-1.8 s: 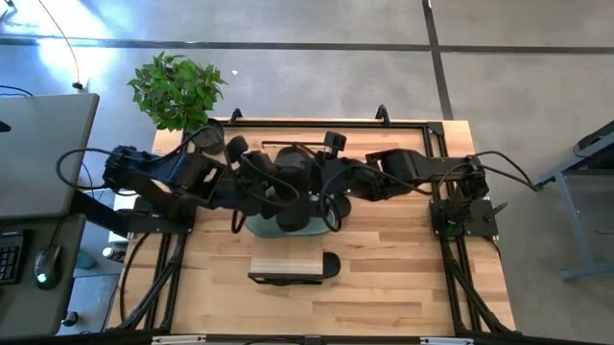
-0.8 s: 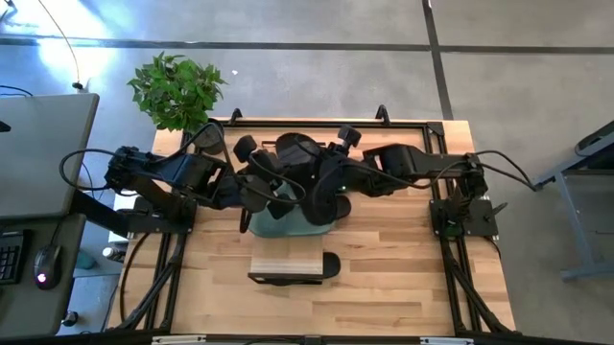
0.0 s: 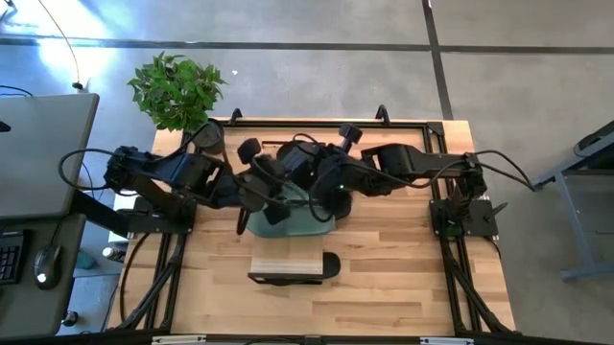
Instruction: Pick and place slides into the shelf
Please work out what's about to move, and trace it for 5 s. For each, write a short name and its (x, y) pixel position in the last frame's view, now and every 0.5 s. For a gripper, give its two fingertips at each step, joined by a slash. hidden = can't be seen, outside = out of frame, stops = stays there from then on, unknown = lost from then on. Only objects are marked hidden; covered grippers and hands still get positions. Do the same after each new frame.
black slide sandal: (315, 180) (328, 178) (345, 199) (362, 220) (380, 242) (376, 237) (368, 236) (365, 235) stops
robot's left gripper: (291, 173)/(292, 176) (280, 167)/(286, 179) (266, 159)/(271, 173) (268, 160)/(272, 174) (268, 160)/(273, 174) (268, 161)/(273, 174) (269, 161)/(273, 175) (268, 161)/(273, 175) (271, 166)/(275, 180) stops
robot's right gripper: (316, 150)/(316, 150) (324, 150)/(324, 150) (381, 154)/(381, 154) (400, 197)/(400, 197) (374, 226)/(374, 226) (368, 220)/(368, 220) (360, 221)/(360, 221) (356, 218)/(356, 218) (360, 220)/(360, 218) (361, 220)/(362, 216) (364, 218)/(365, 214)

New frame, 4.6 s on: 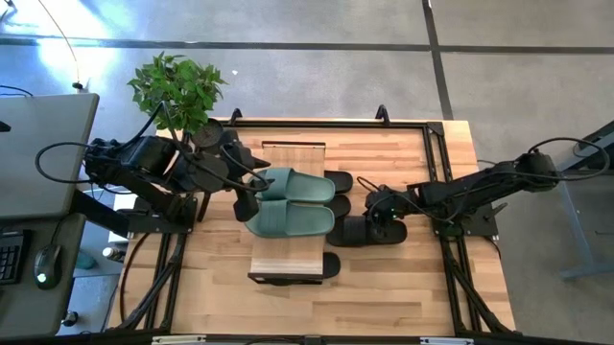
black slide sandal: (366, 231) (364, 230) (364, 230) (364, 230) (364, 230) (363, 230) (360, 231) (345, 235) (333, 238) (327, 238) (324, 239)
robot's left gripper: (270, 166)/(275, 179) (270, 166)/(275, 179) (270, 166)/(275, 179) (268, 168)/(272, 182) (267, 172)/(270, 186) (266, 173)/(269, 187) (266, 173)/(269, 187) (265, 173)/(268, 187) (265, 173)/(268, 187) (264, 173)/(267, 187) (244, 189)/(247, 202)
robot's right gripper: (362, 220)/(363, 215) (365, 219)/(367, 215) (385, 212)/(387, 209) (409, 210)/(409, 210) (406, 225)/(406, 225) (404, 218)/(404, 218) (400, 224)/(400, 224) (382, 231)/(382, 231) (372, 235)/(372, 235) (363, 234)/(363, 234) (362, 234)/(362, 234)

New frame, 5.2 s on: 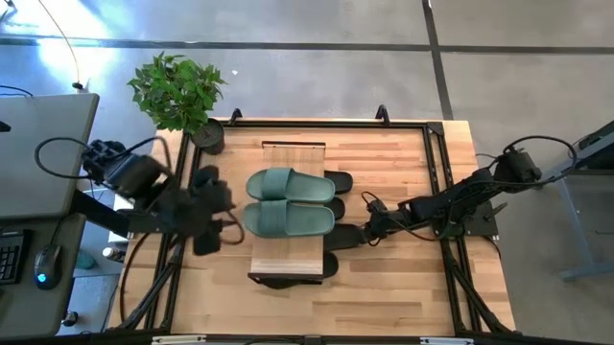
black slide sandal: (324, 239) (319, 239) (315, 239) (309, 241) (299, 241) stops
robot's left gripper: (236, 208)/(237, 222) (209, 251)/(211, 265) (230, 273)/(234, 283) (241, 262)/(244, 267) (239, 260)/(240, 264) (239, 263)/(240, 266) (247, 311)/(247, 315) (275, 310)/(275, 311) (270, 298)/(270, 298) (272, 292)/(272, 292) (273, 305)/(273, 306)
robot's right gripper: (359, 234)/(359, 234) (356, 231)/(356, 231) (354, 233)/(354, 233) (348, 239)/(348, 239) (339, 241)/(339, 241) (347, 241)/(347, 241) (358, 248)/(358, 248) (356, 252)/(356, 252) (353, 258)/(353, 258) (349, 261)/(349, 261) (349, 265)/(349, 265)

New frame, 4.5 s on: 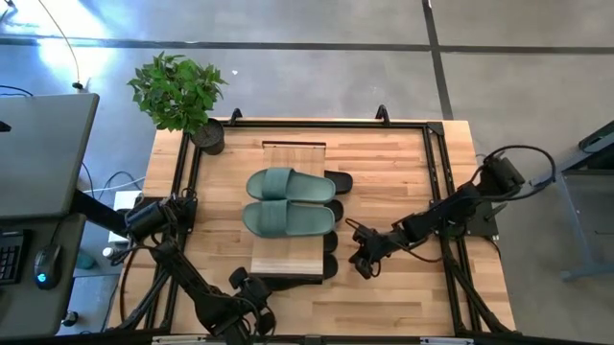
robot's left gripper: (272, 292)/(272, 292) (273, 305)/(273, 306) (279, 300)/(279, 300) (281, 290)/(281, 290) (281, 289)/(281, 289) (276, 315)/(276, 315) (278, 308)/(278, 308) (267, 294)/(267, 294) (266, 290)/(266, 290) (254, 274)/(254, 274) (243, 284)/(243, 284)
robot's right gripper: (349, 261)/(349, 261) (349, 265)/(349, 265) (349, 269)/(349, 269) (349, 269)/(349, 269) (347, 273)/(347, 273) (344, 264)/(344, 264) (343, 262)/(343, 262) (338, 267)/(338, 267) (355, 240)/(355, 240) (357, 212)/(357, 212) (358, 208)/(358, 208)

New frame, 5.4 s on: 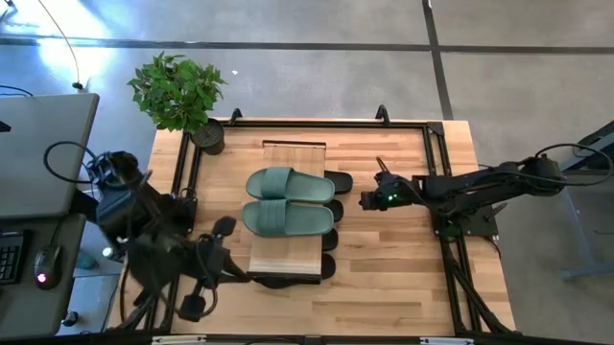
black slide sandal: (315, 182) (315, 182) (315, 182) (315, 182) (315, 182) (315, 182) (312, 181) (303, 182) (301, 182) stops
robot's left gripper: (250, 280)/(250, 280) (256, 276)/(256, 276) (254, 275)/(254, 275) (255, 274)/(255, 274) (256, 273)/(255, 273) (256, 272)/(256, 272) (262, 261)/(262, 261) (262, 249)/(262, 249) (259, 244)/(259, 244) stops
robot's right gripper: (359, 203)/(359, 203) (348, 207)/(348, 207) (341, 209)/(341, 209) (342, 210)/(342, 210) (365, 188)/(365, 188) (357, 181)/(357, 181) (350, 179)/(350, 179) (342, 182)/(342, 182) (339, 183)/(339, 183) (348, 196)/(348, 196) (347, 227)/(347, 227)

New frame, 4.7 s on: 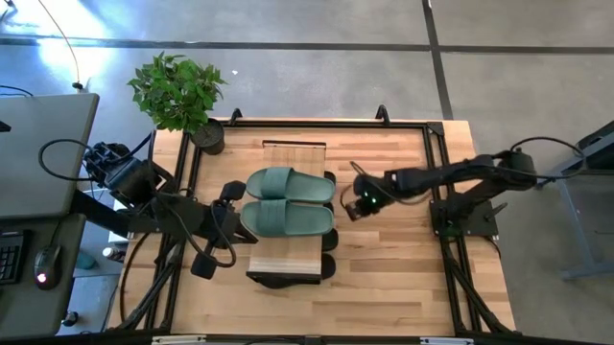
robot's left gripper: (257, 242)/(257, 242) (257, 242)/(257, 242) (257, 242)/(257, 242) (257, 242)/(257, 242) (257, 242)/(257, 242) (254, 237)/(254, 237) (258, 255)/(258, 255) (282, 236)/(282, 236) (285, 184)/(285, 184) (247, 140)/(247, 140) (228, 127)/(228, 127)
robot's right gripper: (356, 211)/(356, 211) (344, 235)/(344, 235) (336, 239)/(336, 239) (334, 238)/(334, 238) (339, 239)/(339, 239) (363, 233)/(363, 233) (384, 212)/(384, 212) (377, 249)/(377, 249) (334, 193)/(334, 193) (362, 133)/(362, 133) (405, 136)/(405, 136)

